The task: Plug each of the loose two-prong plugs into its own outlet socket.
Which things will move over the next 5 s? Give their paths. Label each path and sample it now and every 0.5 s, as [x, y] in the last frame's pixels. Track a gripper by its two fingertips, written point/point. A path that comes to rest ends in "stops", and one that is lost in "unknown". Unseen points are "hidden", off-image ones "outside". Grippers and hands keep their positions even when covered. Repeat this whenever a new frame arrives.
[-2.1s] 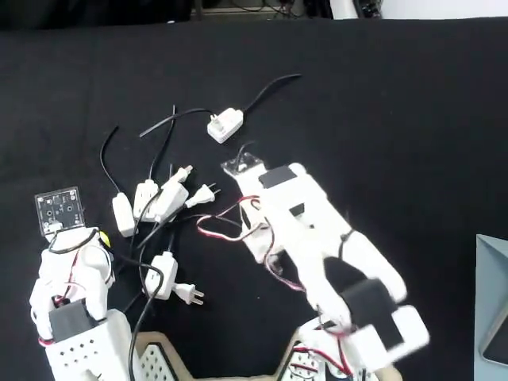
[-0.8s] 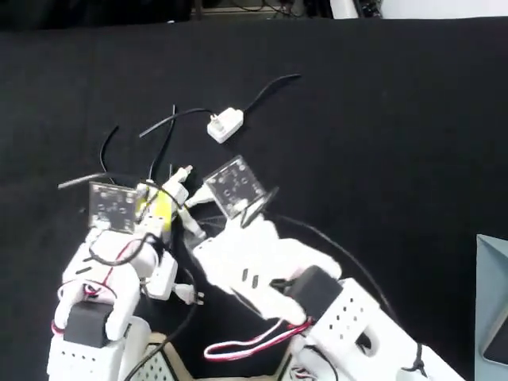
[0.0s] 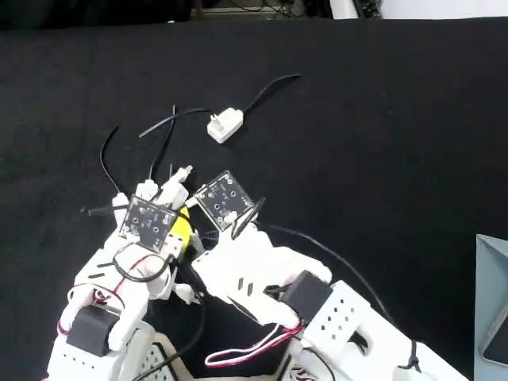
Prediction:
white two-prong plug with black cord: [196, 242] [200, 245] [262, 186] [266, 179] [266, 179] [266, 179] [266, 179] [266, 179] [290, 174] [318, 169] [323, 168]
white outlet socket with black cord: [169, 201] [169, 201] [169, 201] [169, 201] [169, 201] [169, 202] hidden hidden [124, 141] hidden [218, 252]
white two-prong plug with black cord: [179, 178] [179, 178] [179, 178] [179, 178] [179, 178] hidden hidden [189, 185] [194, 188] stops
left gripper: [186, 209]/[176, 208] [189, 211]/[172, 206] [129, 196]/[111, 196] [163, 231]/[139, 224] [177, 210]/[151, 202] [185, 199]/[159, 194] [176, 173]/[154, 169] [128, 133]/[106, 132] [135, 146]/[113, 140] [216, 224]/[197, 214] [240, 257]/[217, 244]
right gripper: [202, 240]/[190, 250] [206, 242]/[194, 252] [268, 187]/[252, 190] [274, 179]/[257, 182] [274, 179]/[257, 182] [274, 179]/[257, 182] [274, 179]/[257, 182] [274, 179]/[257, 182] [298, 174]/[280, 175] [325, 170]/[308, 169] [330, 169]/[313, 168]

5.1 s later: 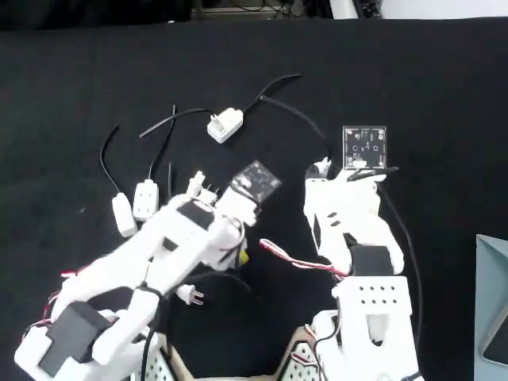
white two-prong plug with black cord: [323, 168] [322, 168] [291, 175] [250, 194] [222, 215] [208, 224] [206, 225] [205, 227] [211, 223] [213, 224] [206, 217]
white outlet socket with black cord: [218, 252] [210, 237] stops
left gripper: [241, 261]/[217, 248] [224, 235]/[199, 225] [205, 227]/[178, 217] [142, 218]/[118, 215] [127, 230]/[113, 230] [125, 223]/[113, 223] stops
right gripper: [330, 169]/[313, 168] [329, 169]/[312, 168] [298, 175]/[281, 177] [257, 193]/[242, 200] [229, 216]/[217, 224] [214, 221]/[203, 230] [213, 223]/[202, 231] [211, 224]/[200, 232] [217, 220]/[206, 229] [219, 222]/[208, 230] [213, 217]/[202, 226]

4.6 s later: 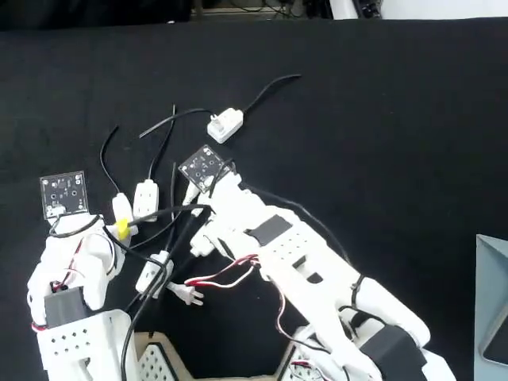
white two-prong plug with black cord: [213, 225] [205, 215] [208, 215] [211, 214] [215, 216] [217, 218] [214, 220] [210, 222] [209, 222] hidden hidden
white outlet socket with black cord: [208, 236] [205, 235] [205, 237] [204, 238] [205, 241] [206, 242] [205, 245] [203, 249] [203, 250] [205, 252] [209, 255]
right gripper: [219, 222]/[208, 231] [211, 216]/[200, 224] [213, 216]/[201, 225] [214, 216]/[201, 225] [219, 217]/[206, 226] [221, 219]/[208, 227] [220, 221]/[206, 229] [216, 223]/[203, 232] [215, 225]/[203, 234] [221, 232]/[208, 240] [226, 235]/[213, 244]

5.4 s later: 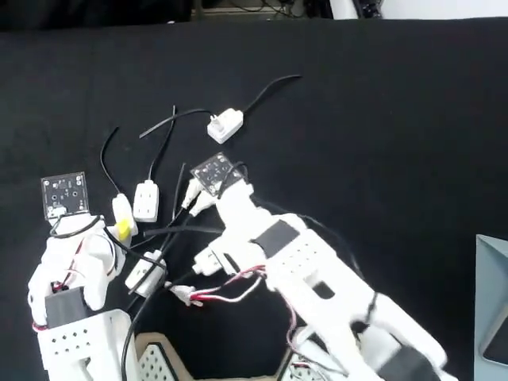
right gripper: [229, 238]/[217, 247] [230, 236]/[217, 245] [230, 235]/[217, 244] [226, 234]/[213, 243] [225, 234]/[213, 243] [224, 235]/[212, 243] [225, 237]/[213, 246] [224, 235]/[211, 244] [225, 237]/[213, 246] [229, 247]/[217, 256] [227, 249]/[215, 259]

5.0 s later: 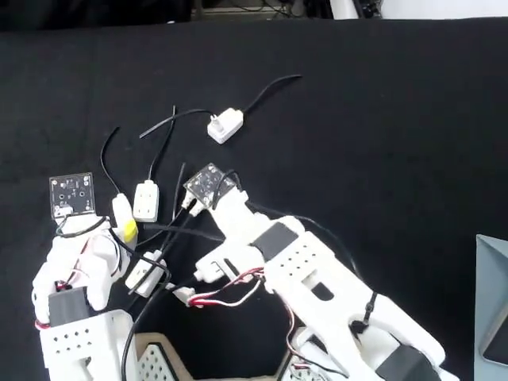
white two-prong plug with black cord: hidden hidden hidden [224, 236] [226, 242] [225, 240] [224, 240] [225, 241] [225, 248] hidden hidden
white outlet socket with black cord: [214, 266] [214, 266] [213, 264] [213, 263] [213, 263] [213, 263] [213, 263] [213, 263] [212, 265] [228, 229] [244, 193]
right gripper: [227, 249]/[215, 259] [227, 249]/[215, 259] [227, 239]/[215, 248] [229, 236]/[216, 244] [232, 242]/[219, 251] [230, 240]/[217, 249] [229, 240]/[217, 248] [230, 240]/[217, 249] [229, 248]/[217, 258] [246, 214]/[233, 223] [263, 180]/[250, 189]

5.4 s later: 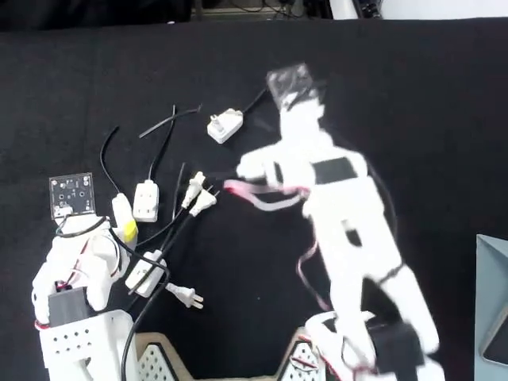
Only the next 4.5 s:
white outlet socket with black cord: [257, 164] [271, 152] [279, 144] stops
white two-prong plug with black cord: [193, 190] [193, 190] [193, 190] [193, 190] hidden hidden [183, 188] [182, 188] hidden hidden
white two-prong plug with black cord: [203, 202] [203, 202] [203, 202] [203, 202] hidden hidden [187, 202] [187, 202] hidden hidden
right gripper: [277, 152]/[264, 161] [289, 139]/[275, 146] [298, 130]/[274, 137] [232, 186]/[212, 200] [208, 211]/[193, 228] [198, 208]/[187, 225] [200, 201]/[192, 217] [197, 201]/[190, 217] [188, 202]/[181, 217] [183, 204]/[178, 221]

